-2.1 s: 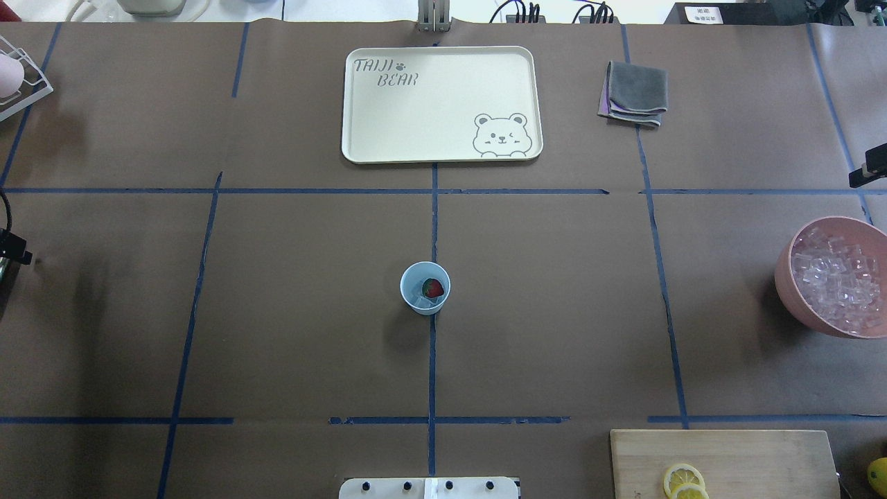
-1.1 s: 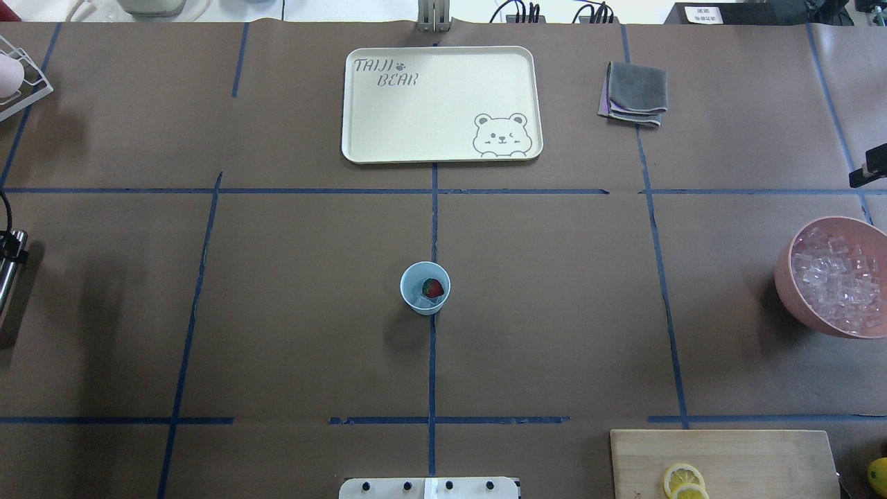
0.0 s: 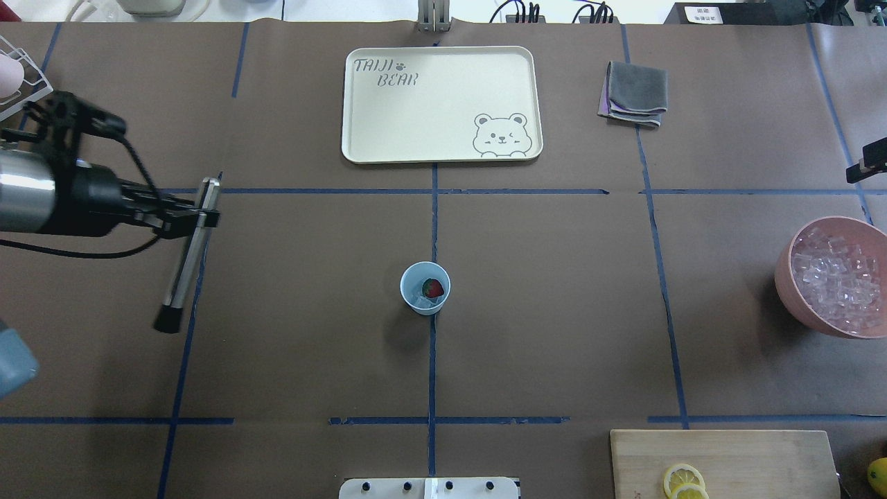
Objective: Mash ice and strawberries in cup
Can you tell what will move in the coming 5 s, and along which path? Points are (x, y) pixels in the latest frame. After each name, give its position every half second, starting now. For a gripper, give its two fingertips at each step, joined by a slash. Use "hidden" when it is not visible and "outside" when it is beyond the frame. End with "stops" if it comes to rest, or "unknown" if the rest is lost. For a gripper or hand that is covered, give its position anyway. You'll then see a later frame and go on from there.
steel muddler with black tip: (188, 254) (269, 241) (350, 229) (430, 217) (443, 231) (446, 240) (447, 248) (450, 252) (446, 229) (408, 184) (314, 151)
robot's left gripper: (208, 208)/(220, 215) (373, 162)/(387, 177) (422, 166)/(437, 179) (442, 178)/(458, 192) (448, 199)/(462, 213) (451, 210)/(465, 224) (452, 221)/(465, 234) (454, 228)/(467, 241) (460, 212)/(475, 225) (425, 130)/(442, 144) (324, 108)/(341, 121)
robot's right gripper: (849, 178)/outside (849, 179)/outside (879, 180)/outside outside stops

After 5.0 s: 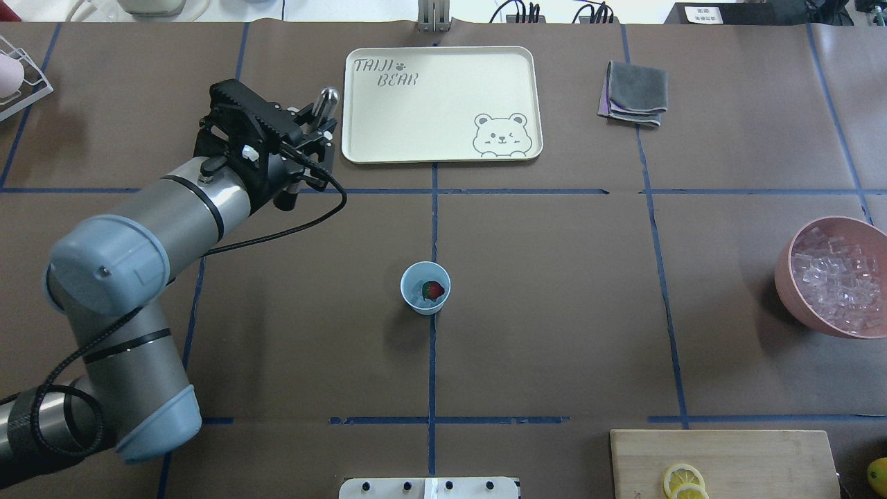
steel muddler with black tip: (306, 148) (166, 148) (35, 192) (4, 246) (4, 275) (3, 282) (3, 287) (3, 280) stops
robot's left gripper: (315, 109)/(332, 122) (183, 107)/(200, 118) (35, 156)/(54, 164) outside/(17, 220) (6, 247)/(24, 247) (11, 269)/(27, 269) (5, 274)/(22, 274) outside/(15, 269) outside/(15, 268) outside/(25, 264) outside

